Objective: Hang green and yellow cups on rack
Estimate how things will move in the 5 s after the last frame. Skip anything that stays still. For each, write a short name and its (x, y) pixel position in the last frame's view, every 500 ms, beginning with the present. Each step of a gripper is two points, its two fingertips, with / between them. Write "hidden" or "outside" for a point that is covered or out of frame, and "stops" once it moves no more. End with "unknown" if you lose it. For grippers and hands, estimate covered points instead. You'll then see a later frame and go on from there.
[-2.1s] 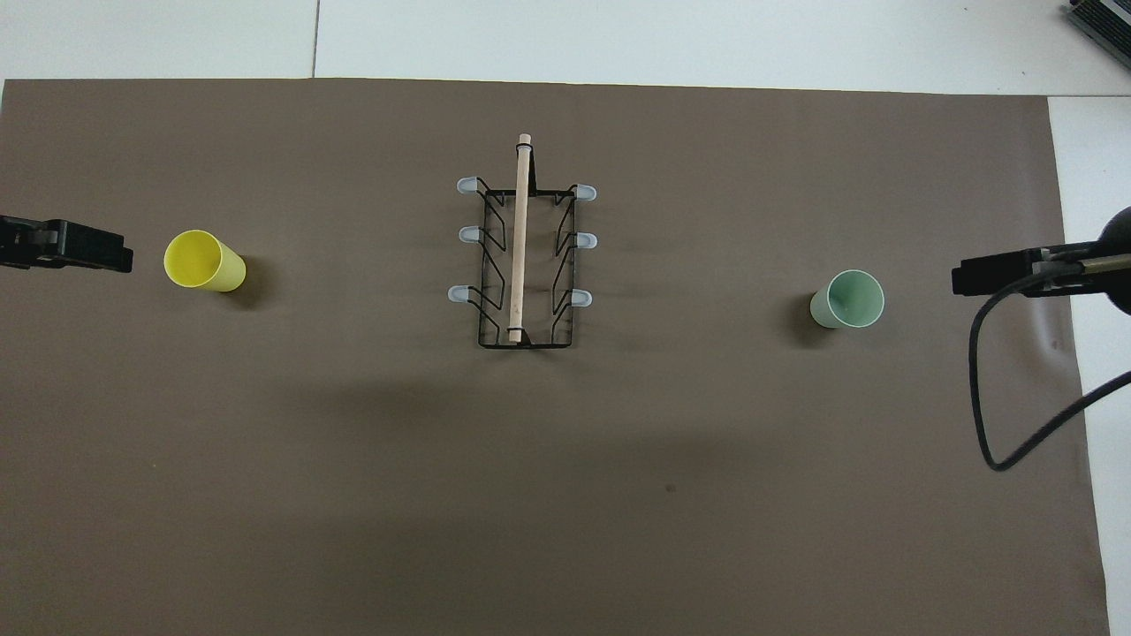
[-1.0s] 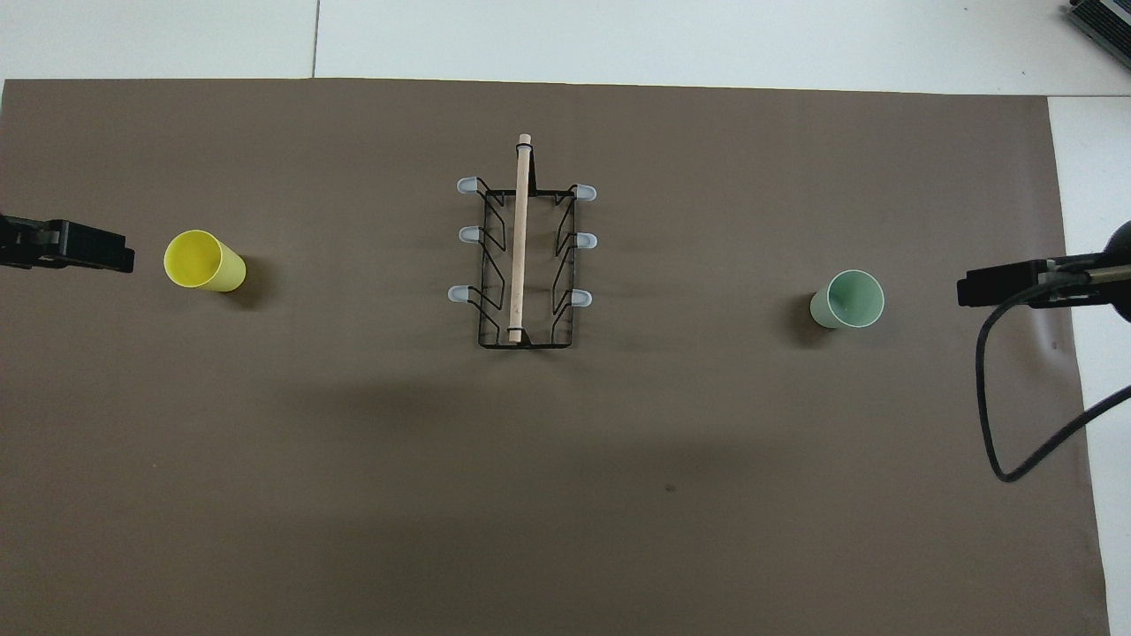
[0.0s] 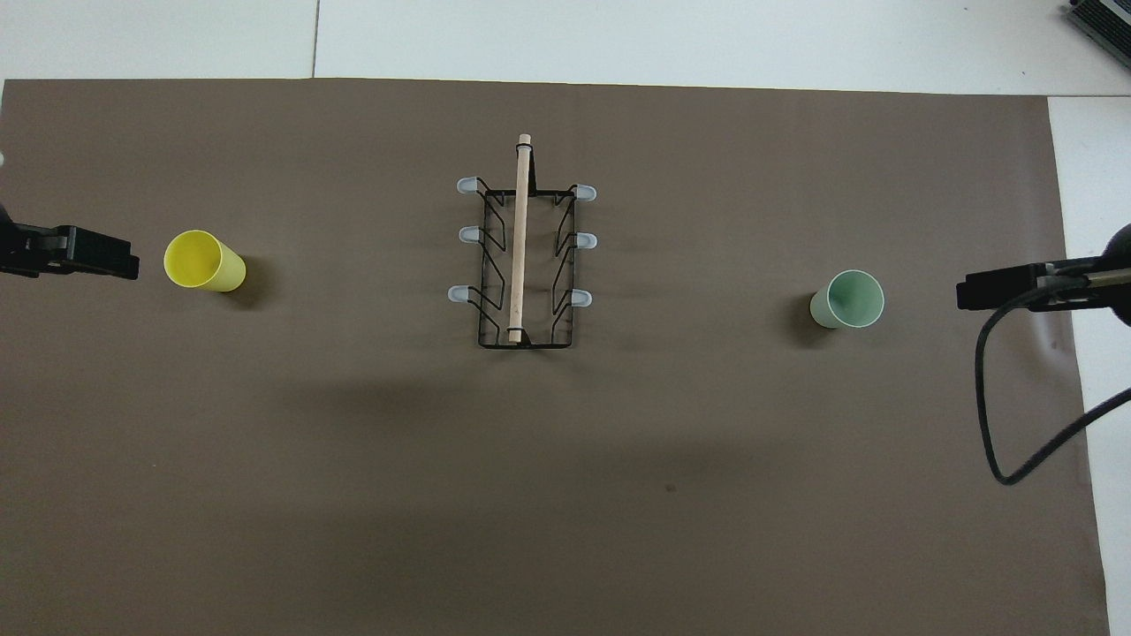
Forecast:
robot's left gripper: (131, 268)/(38, 268) (156, 244)/(77, 261) (131, 207)/(76, 255) (137, 194)/(117, 258) (143, 201)/(140, 264) (132, 226)/(137, 285) (150, 245)/(161, 302) (167, 253)/(183, 308) (179, 245)/(200, 299) (189, 240)/(209, 295) (209, 235)/(230, 290)
robot's right gripper: (1067, 291)/(966, 296) (1068, 291)/(967, 296) (1095, 292)/(992, 293) (1087, 297)/(983, 301) (1051, 306)/(957, 335) (963, 287)/(885, 323) (931, 274)/(865, 327) (890, 271)/(844, 333) (872, 254)/(853, 324) (826, 270)/(817, 335) (813, 278)/(809, 340)

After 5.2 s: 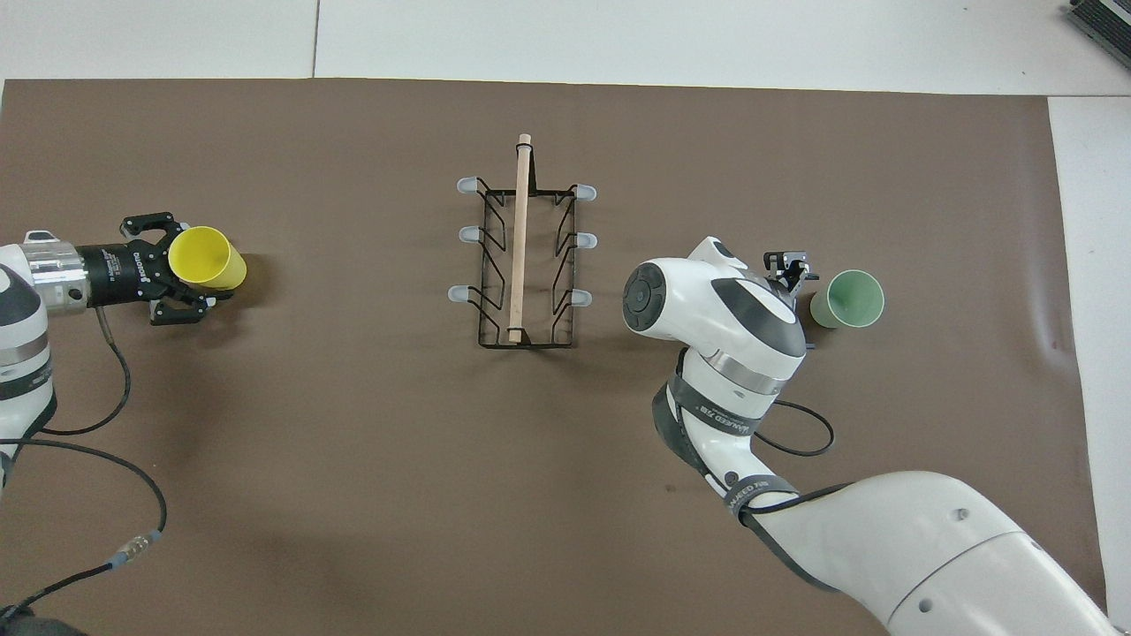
yellow cup: (207, 258) (215, 247) (203, 230) (185, 217) (192, 214) (225, 212) (278, 220) (330, 223) hidden (382, 254) (407, 277)
pale green cup: (848, 300) (848, 300) (849, 298) (852, 287) (855, 283) (856, 284) (834, 286) (763, 277) (700, 243) (689, 217) (669, 228)
robot's left gripper: (221, 231)/(241, 287) (230, 231)/(244, 271) (218, 214)/(233, 257) (196, 199)/(210, 246) (197, 196)/(205, 247) (239, 191)/(234, 242) (279, 186)/(257, 233) (335, 189)/(298, 226) (375, 199)/(339, 239) (411, 238)/(375, 277) (428, 252)/(392, 290)
robot's right gripper: (810, 281)/(808, 342) (814, 280)/(820, 341) (825, 267)/(836, 327) (829, 255)/(845, 313) (833, 263)/(845, 305) (835, 264)/(842, 308) (818, 265)/(810, 313) (779, 253)/(754, 301) (715, 221)/(679, 269) (703, 191)/(672, 245) (635, 209)/(592, 259)

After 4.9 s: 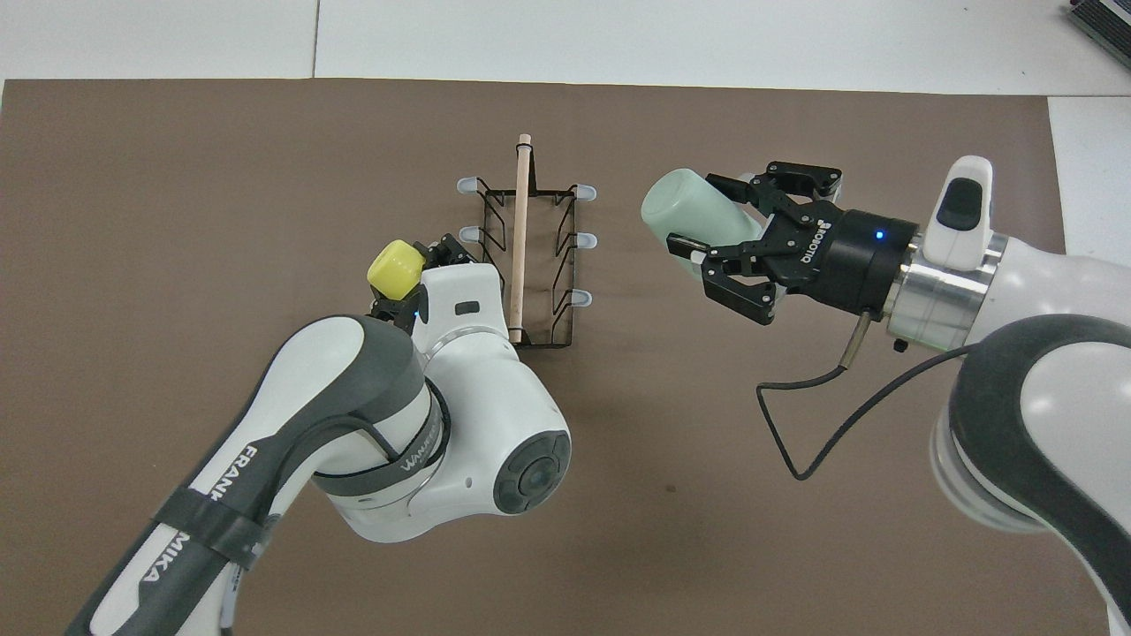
yellow cup: (399, 274) (426, 285) (437, 293) (438, 295) (470, 295) stops
pale green cup: (700, 216) (590, 262) (582, 270) (566, 284) (564, 297) (558, 282) (561, 270) (566, 282) (566, 306) (573, 314) (573, 316)
robot's left gripper: (423, 251)/(387, 288) (440, 256)/(403, 292) (452, 265)/(415, 299) (456, 264)/(415, 302) (465, 251)/(408, 299) (409, 226)/(337, 264) (343, 219)/(259, 240) (261, 228)/(170, 227) (146, 256)/(50, 247) (160, 279)/(61, 263) (174, 296)/(76, 283)
robot's right gripper: (669, 192)/(630, 242) (602, 235)/(564, 283) (589, 246)/(553, 289) (574, 267)/(538, 308) (573, 274)/(537, 314) (563, 263)/(526, 303) (579, 243)/(541, 283) (573, 266)/(537, 304) (575, 285)/(543, 325) (584, 294)/(554, 333) (596, 309)/(557, 360)

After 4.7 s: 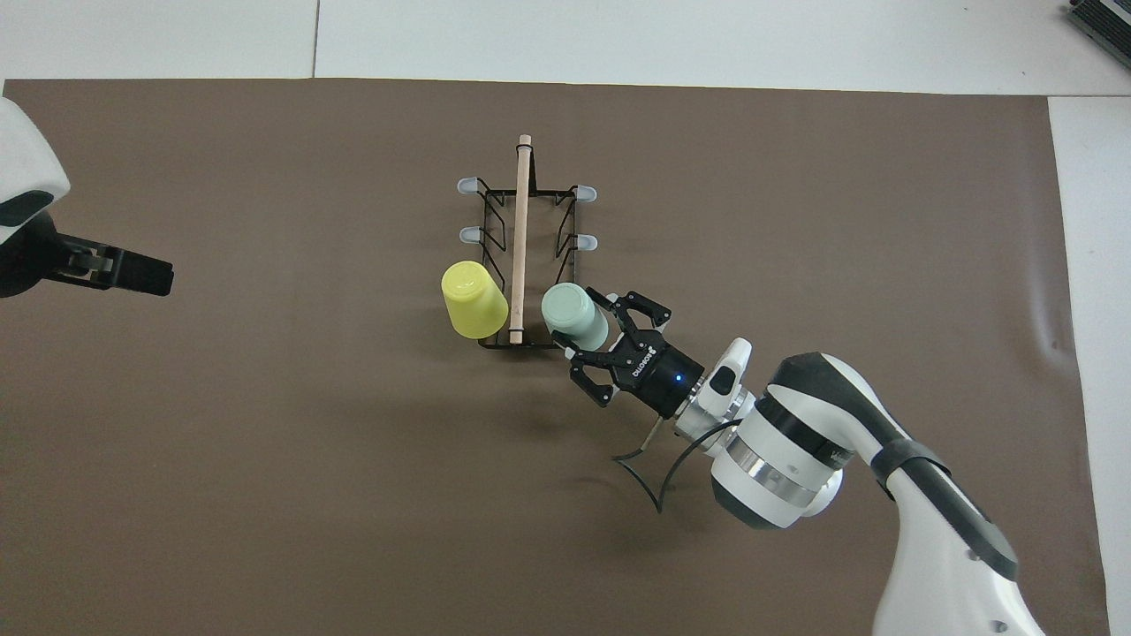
robot's left gripper: (169, 289)/(71, 271) (183, 296)/(87, 286) (188, 298)/(94, 290) (175, 303)/(77, 294) stops
robot's right gripper: (587, 294)/(557, 332) (602, 308)/(561, 359) (606, 327)/(556, 380) (639, 317)/(580, 373) (688, 246)/(642, 314) (745, 220)/(724, 298) (804, 253)/(794, 333) (866, 255)/(821, 312) (887, 254)/(820, 295) (908, 273)/(832, 300) (913, 274)/(836, 297)

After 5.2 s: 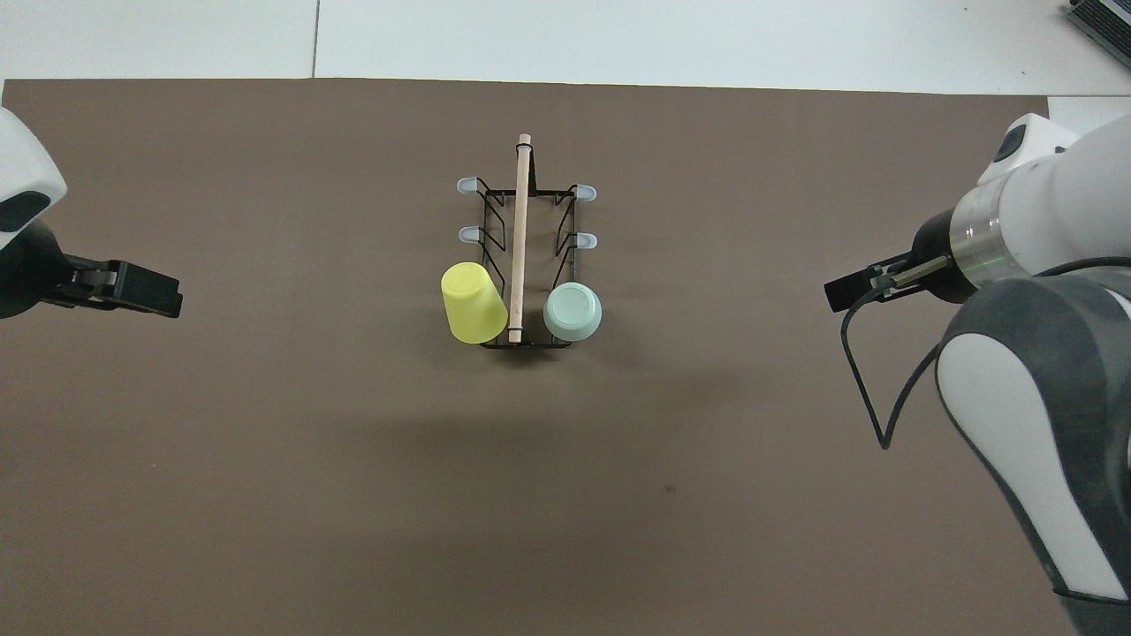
robot's right gripper: (925, 274)/(847, 295) (925, 273)/(847, 295) (926, 271)/(848, 293) (924, 271)/(846, 293) (924, 271)/(846, 293) (925, 271)/(847, 293) (927, 270)/(849, 292) (931, 270)/(853, 291) (941, 269)/(862, 289) (949, 267)/(869, 288) (949, 266)/(869, 288)

